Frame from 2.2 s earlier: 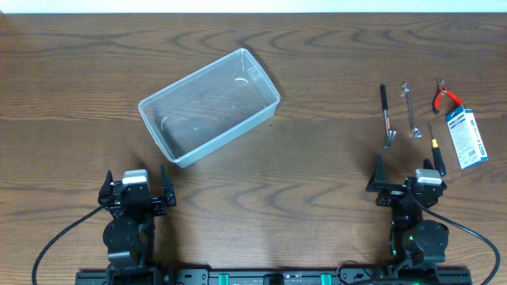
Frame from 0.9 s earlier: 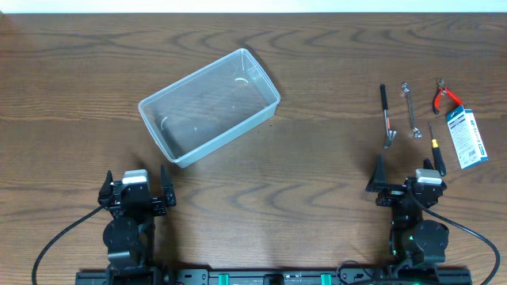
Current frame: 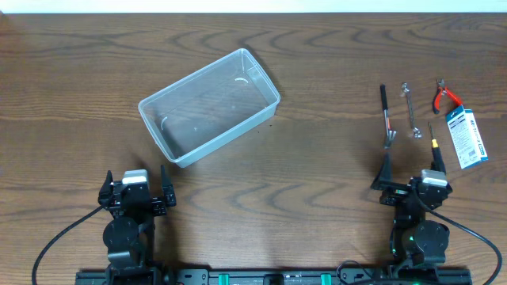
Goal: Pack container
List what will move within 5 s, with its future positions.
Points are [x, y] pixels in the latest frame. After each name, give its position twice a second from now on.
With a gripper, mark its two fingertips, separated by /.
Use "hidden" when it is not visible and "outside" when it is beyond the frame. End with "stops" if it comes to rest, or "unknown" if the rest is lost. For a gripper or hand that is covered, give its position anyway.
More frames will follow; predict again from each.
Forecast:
robot's left gripper: [118, 170]/[161, 167] [118, 170]/[161, 166] [109, 160]/[155, 155] [59, 52]/[121, 55] [54, 23]/[116, 29] [102, 58]/[152, 66] [116, 77]/[161, 78] [134, 90]/[167, 89] [148, 105]/[167, 104] [141, 110]/[160, 107] [146, 114]/[160, 111]
robot's right gripper: [388, 154]/[432, 162] [397, 152]/[442, 163] [393, 138]/[441, 143] [378, 6]/outside outside [268, 31]/[302, 10] [266, 78]/[291, 63] [267, 79]/[293, 64] [270, 82]/[293, 69] [273, 104]/[295, 90] [274, 102]/[293, 90]

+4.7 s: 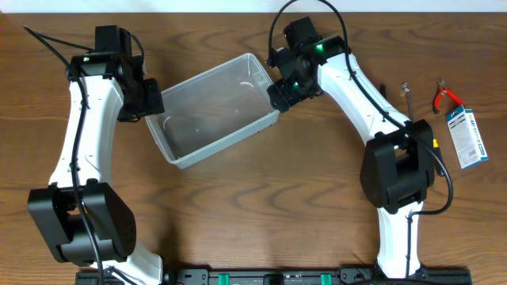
clear plastic container: [212, 111] [216, 111] [218, 110] [220, 112] [222, 114] [222, 115] [227, 114] [245, 110] [258, 115] [267, 117] [279, 116]
robot's left gripper: [141, 111]/[160, 106] [149, 119]/[161, 116] [150, 115]/[161, 113] [157, 122]/[159, 121] [157, 119]/[158, 119] [158, 124]/[159, 124] [164, 119]/[165, 119] [185, 109]/[186, 109] [203, 115]/[203, 114] [208, 113]/[212, 113] [222, 103]/[229, 102]
robot's right gripper: [273, 105]/[295, 91] [279, 99]/[288, 93] [279, 99]/[288, 94] [281, 98]/[286, 95] [285, 96]/[285, 96] [284, 96]/[284, 96] [290, 99]/[290, 99] [309, 100]/[309, 100] [311, 113]/[329, 108] [314, 120]/[337, 114] [323, 118]/[347, 114]

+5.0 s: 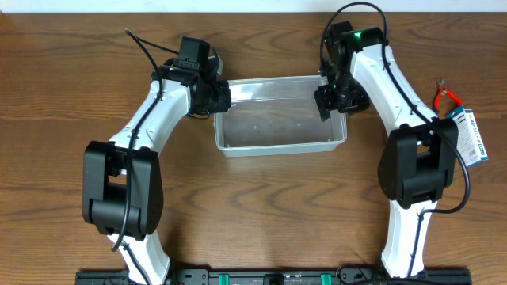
clear plastic container: [280, 116] [280, 116] [286, 116] [292, 116] stops
robot's left gripper: [222, 103]/[229, 102] [222, 104]/[229, 103] [229, 101]/[235, 100] [229, 96]/[240, 95] [214, 87]/[229, 86] [90, 70]/[127, 53] [64, 85]/[99, 64] stops
robot's right gripper: [323, 118]/[347, 114] [330, 118]/[354, 114] [343, 116]/[362, 114] [343, 113]/[366, 110] [331, 82]/[359, 79] [391, 69]/[436, 68] [425, 94]/[461, 100] [390, 120]/[419, 123] [379, 128]/[404, 129] [380, 134]/[403, 135] [380, 137]/[403, 138]

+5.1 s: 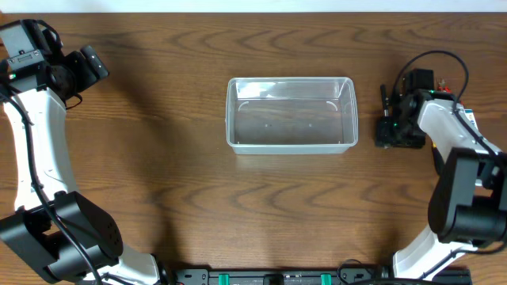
small black-handled hammer: [387, 116] [387, 116] [387, 116] [387, 116] [387, 116] [393, 104] [397, 67] [350, 34] [280, 75] [275, 96] [270, 116]
robot's right gripper: [378, 141]/[400, 143] [378, 141]/[397, 143] [378, 141]/[396, 143] [378, 141]/[397, 143] [383, 143]/[392, 144] [386, 143]/[389, 144] [404, 82]/[406, 82] [347, 64]/[349, 62] [317, 96]/[318, 94] [316, 128]/[317, 126] [311, 131]/[314, 124]

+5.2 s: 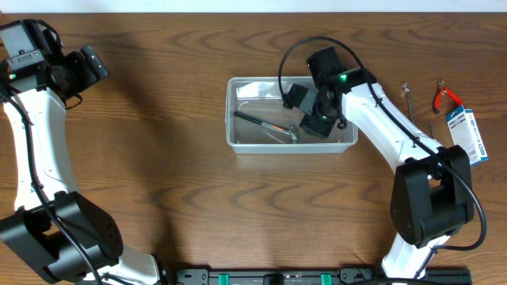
silver wrench: [410, 110] [410, 110] [410, 110] [410, 110] [410, 110] [410, 110] [410, 110] [409, 111] [409, 75] [368, 21] [306, 77]
robot's right gripper: [306, 131]/[315, 115] [296, 140]/[311, 118] [291, 141]/[305, 120] [287, 113]/[305, 94] [385, 78]/[420, 72] [399, 105]/[421, 103] [399, 115]/[422, 113] [407, 119]/[407, 119] [415, 90]/[415, 90] [362, 26]/[362, 26] [304, 92]/[304, 92]

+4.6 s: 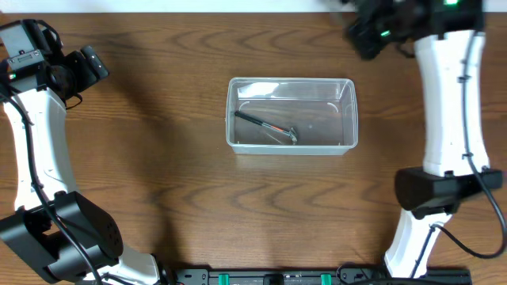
silver wrench: [346, 22] [295, 90] [294, 120] [292, 123] stops
blue and white box: hidden [467, 137] [467, 137] [467, 137] [466, 137] [464, 138] [461, 139] [459, 139] [462, 125] [461, 78] [382, 92]
robot's right gripper: [341, 40]/[341, 40] [302, 101]/[302, 100] [300, 121]/[302, 117] [308, 68]/[326, 55] [441, 49]/[475, 49] [454, 107]/[488, 108] [448, 137]/[478, 139] [453, 143]/[463, 144] [457, 139]/[462, 140] [460, 55]/[466, 54] [336, 36]/[343, 31]

